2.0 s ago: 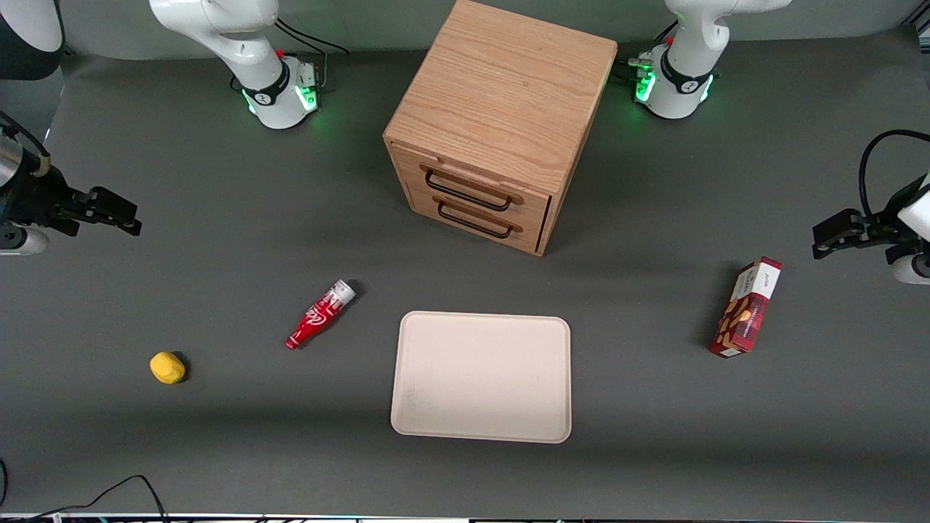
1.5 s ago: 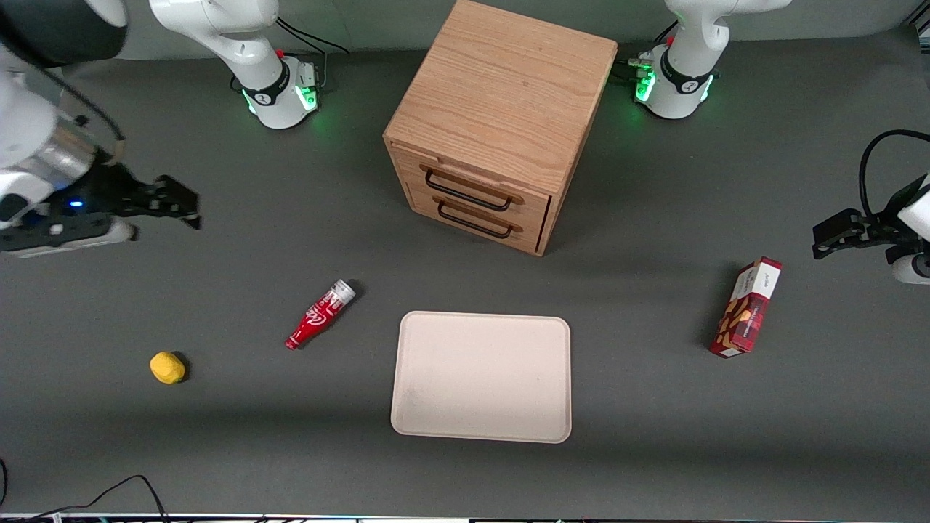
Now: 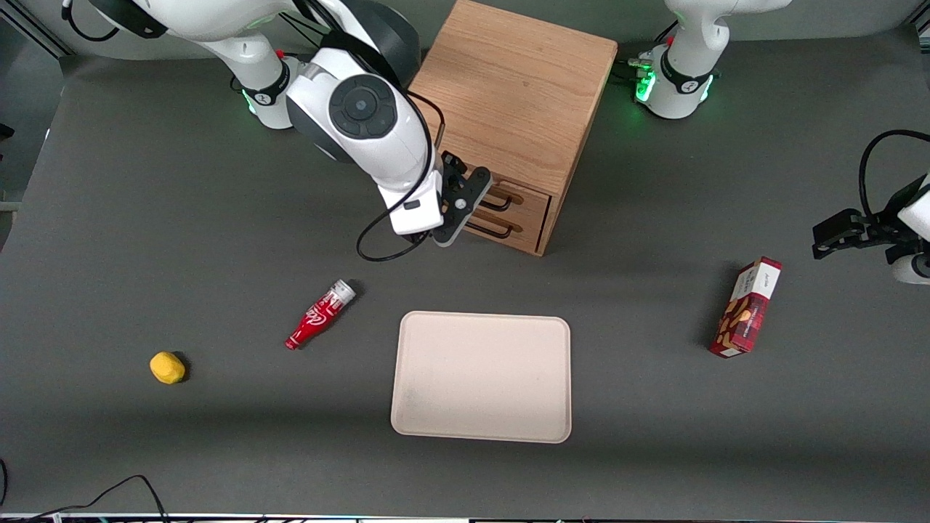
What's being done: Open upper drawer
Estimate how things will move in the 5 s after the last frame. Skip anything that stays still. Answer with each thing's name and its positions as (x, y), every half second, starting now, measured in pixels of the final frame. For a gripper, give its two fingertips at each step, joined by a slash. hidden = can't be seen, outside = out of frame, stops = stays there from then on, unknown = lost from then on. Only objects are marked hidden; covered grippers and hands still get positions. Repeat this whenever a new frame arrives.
gripper: (427, 231)/(455, 191) (443, 234)/(467, 195) (451, 242)/(472, 202) (442, 265)/(461, 224) (440, 249)/(460, 207) (442, 240)/(461, 198) (448, 248)/(466, 206) (383, 256)/(414, 213) (164, 259)/(222, 238) (74, 246)/(128, 239) (189, 234)/(242, 212)

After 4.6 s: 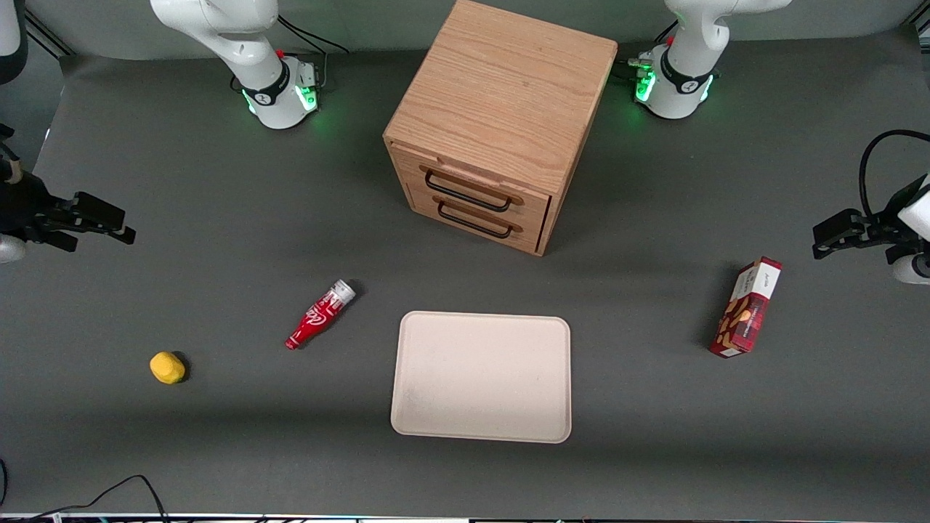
upper wooden drawer with black handle: (496, 126) (496, 126) (496, 126) (496, 126) (496, 126) (494, 130) (479, 163) (461, 206) (455, 219) (449, 233) (445, 243)
gripper: (79, 246)/(133, 239) (238, 227)/(289, 200) (384, 214)/(420, 175) (437, 229)/(464, 189) (451, 232)/(474, 192) (450, 244)/(471, 204) (420, 281)/(443, 241) (382, 327)/(407, 286) (364, 351)/(393, 310) (363, 359)/(394, 319) (368, 364)/(402, 323)

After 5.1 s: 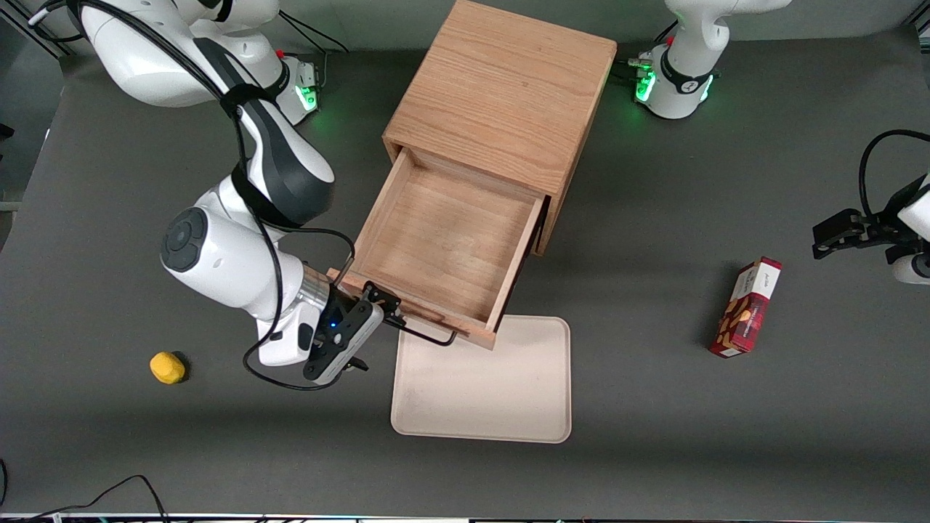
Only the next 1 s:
gripper: (366, 364)/(401, 324) (249, 343)/(293, 303) (118, 258)/(175, 242)

